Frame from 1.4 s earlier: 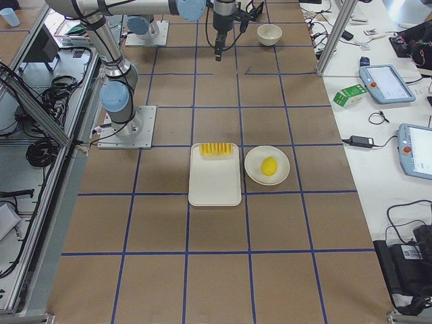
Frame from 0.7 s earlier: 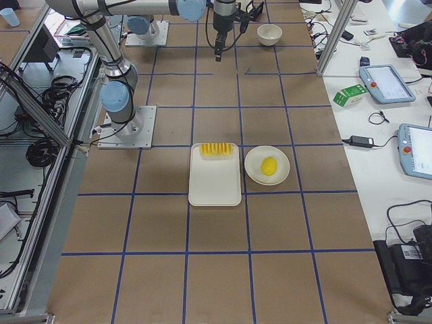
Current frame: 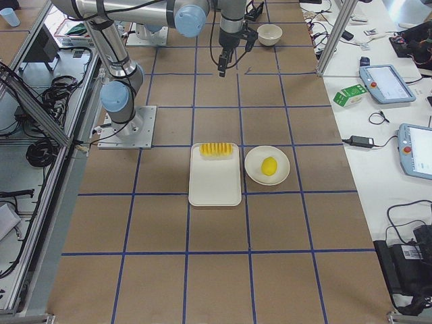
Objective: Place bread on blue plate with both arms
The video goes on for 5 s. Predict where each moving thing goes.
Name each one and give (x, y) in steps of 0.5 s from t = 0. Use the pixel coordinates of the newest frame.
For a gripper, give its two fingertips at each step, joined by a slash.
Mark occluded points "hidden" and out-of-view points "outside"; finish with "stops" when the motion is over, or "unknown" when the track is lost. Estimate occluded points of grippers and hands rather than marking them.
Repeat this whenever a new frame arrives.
yellow ridged bread: (216, 149) (216, 149) (216, 149) (216, 149) (216, 149) (216, 149) (216, 149) (218, 147) (223, 143) (229, 133) (235, 117)
right gripper: (222, 77)/(222, 72) (223, 106)/(223, 101) (225, 135)/(225, 129) (225, 152)/(225, 145) (224, 157)/(224, 150) (224, 158)/(224, 151) (224, 156)/(224, 149) (227, 153)/(227, 147) (231, 148)/(231, 141) (237, 137)/(237, 132) (243, 121)/(242, 116)

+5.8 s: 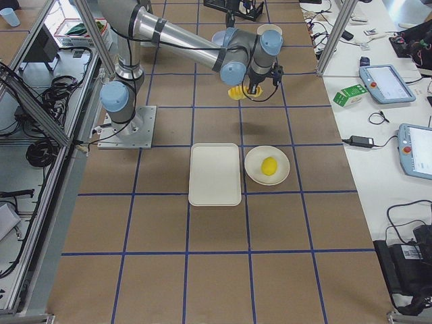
yellow ridged bread: (245, 92) (247, 78) (242, 72) (237, 67) (231, 67) (226, 69) (225, 71) stops
blue plate: (227, 42) (226, 67) (226, 71) stops
right gripper: (252, 95)/(252, 90) (253, 80)/(252, 76) (247, 74)/(247, 71) (241, 69)/(241, 66) (235, 69)/(235, 65) (231, 71)/(231, 67) (232, 72)/(232, 67) (233, 72)/(233, 68) (232, 72)/(232, 67) (225, 66)/(225, 61) (225, 62)/(225, 58)
left gripper: (229, 32)/(229, 28) (227, 57)/(227, 53) outside outside outside outside outside outside outside outside outside

